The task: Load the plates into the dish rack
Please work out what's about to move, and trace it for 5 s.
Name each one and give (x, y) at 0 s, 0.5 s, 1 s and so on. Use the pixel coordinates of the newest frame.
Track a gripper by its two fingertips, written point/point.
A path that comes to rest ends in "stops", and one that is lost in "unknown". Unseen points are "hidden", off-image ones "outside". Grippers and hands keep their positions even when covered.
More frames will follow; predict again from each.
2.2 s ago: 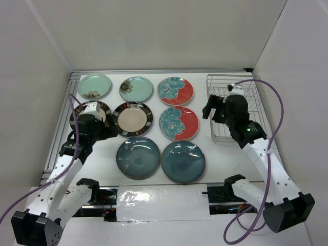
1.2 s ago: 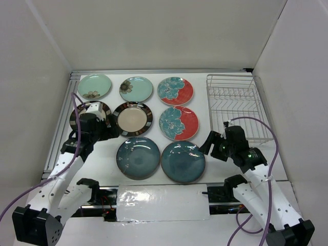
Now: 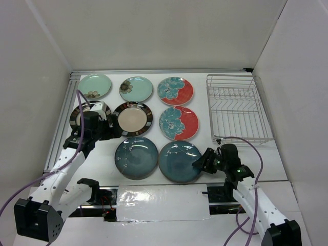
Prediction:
dark teal plate: (180, 161) (186, 154) (193, 140) (205, 102) (236, 83) (258, 77) (266, 80) (265, 87) (259, 92) stops
robot's right gripper: (192, 165)/(196, 167) (197, 164)/(197, 164) (208, 141)/(208, 141) (221, 103)/(221, 103) (247, 84)/(248, 84) (273, 76)/(274, 76) (282, 82)/(283, 82) (277, 87)/(278, 87) (269, 95)/(270, 95) (267, 86)/(279, 88) (219, 60)/(234, 61)

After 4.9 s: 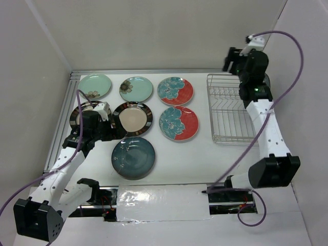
dark teal plate: (133, 157) (133, 157) (133, 157) (138, 150) (146, 139) (176, 115) (231, 81) (248, 84) (257, 82) (256, 86) (254, 92)
robot's right gripper: (225, 59)/(241, 60) (160, 131)/(172, 130) (150, 155)/(160, 156) (147, 157)/(149, 157) (150, 147)/(150, 147) (184, 104)/(184, 104) (247, 82)/(247, 82) (262, 86)/(262, 86) (271, 84)/(271, 84) (270, 90)/(270, 90) (263, 95)/(263, 95)

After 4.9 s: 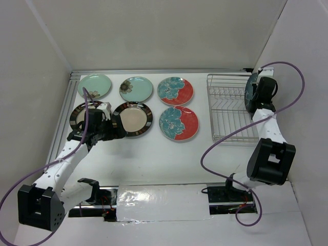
red plate with teal flower: (179, 123) (179, 123) (179, 123) (179, 123) (179, 123) (179, 123) (179, 123) (178, 124) (171, 129) (169, 119) (173, 120)
robot's left gripper: (111, 135)/(126, 133) (111, 135)/(126, 133) (111, 135)/(126, 133) (111, 136)/(126, 134) (119, 136)/(132, 134) (155, 138)/(165, 134) (164, 137)/(170, 132) (168, 132)/(168, 131) (157, 135)/(157, 135) (154, 126)/(154, 126) (156, 127)/(158, 126)
robot's right gripper: (265, 95)/(265, 95) (259, 93)/(264, 93) (254, 79)/(268, 81) (189, 81)/(202, 81) (174, 107)/(186, 109) (184, 107)/(196, 111) (194, 107)/(206, 112) (197, 110)/(209, 114) (195, 113)/(207, 117) (185, 117)/(195, 119) (183, 116)/(183, 116)

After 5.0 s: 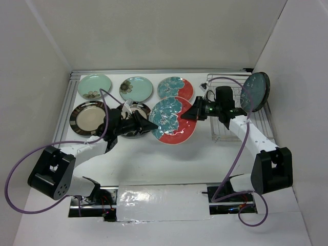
red plate with teal flower: (173, 120) (209, 92) (245, 82) (248, 88) (248, 92) stops
red plate with teal flower: (175, 91) (175, 91) (175, 91) (175, 91) (175, 91) (175, 91) (175, 91) (175, 91) (175, 91) (172, 98) (169, 106)
robot's left gripper: (156, 127)/(158, 126) (142, 116)/(153, 113) (129, 127)/(142, 126) (131, 127)/(144, 126) (131, 129)/(144, 127) (137, 121)/(149, 117) (156, 111)/(165, 103) (167, 113)/(172, 106) (172, 106)/(174, 99) (170, 105)/(171, 103) (159, 115)/(160, 113)
robot's right gripper: (183, 116)/(183, 116) (216, 89)/(219, 90) (261, 80)/(264, 80) (257, 87)/(260, 87) (250, 90)/(253, 89) (246, 73)/(262, 74) (228, 75)/(242, 80) (221, 79)/(235, 84) (216, 83)/(230, 88) (216, 86)/(230, 90) (202, 90)/(216, 92)

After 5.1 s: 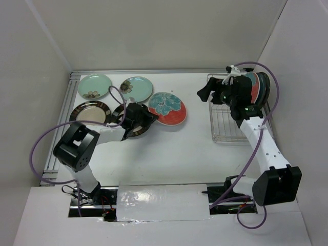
red plate with teal flower: (168, 109) (172, 102) (177, 106) (192, 99) (238, 80) (248, 82) (244, 89) (242, 92) stops
robot's left gripper: (157, 117)/(158, 115) (157, 111)/(157, 110) (159, 115)/(159, 115) (144, 106)/(154, 102) (120, 130)/(133, 124) (116, 132)/(130, 127) (116, 133)/(129, 128) (116, 134)/(129, 129) (114, 136)/(126, 129) (119, 140)/(127, 132) (124, 131)/(126, 128)
robot's right gripper: (198, 92)/(211, 94) (190, 98)/(201, 99) (186, 101)/(186, 101) (201, 92)/(202, 92) (250, 74)/(252, 74) (259, 76)/(261, 76) (254, 81)/(256, 81) (248, 89)/(250, 89) (245, 74)/(258, 75) (220, 71)/(234, 73) (204, 87)/(216, 88)

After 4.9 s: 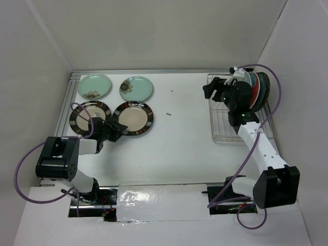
beige plate with dark striped rim: (133, 118) (135, 118) (138, 124) (144, 120) (149, 115) (156, 110) (172, 100) (222, 78) (237, 79) (235, 89) (235, 91)
robot's left gripper: (123, 132)/(126, 126) (125, 130)/(125, 129) (126, 132)/(126, 131) (129, 131)/(129, 130) (133, 122)/(133, 122) (139, 117)/(139, 117) (134, 112)/(141, 107) (119, 123)/(132, 118) stops
robot's right gripper: (204, 86)/(216, 87) (201, 91)/(214, 91) (184, 99)/(197, 98) (179, 108)/(191, 107) (172, 112)/(183, 111) (165, 113)/(167, 113) (181, 102)/(183, 101) (236, 81)/(239, 81) (246, 83)/(249, 83) (242, 91)/(244, 91) (236, 89)/(247, 90)

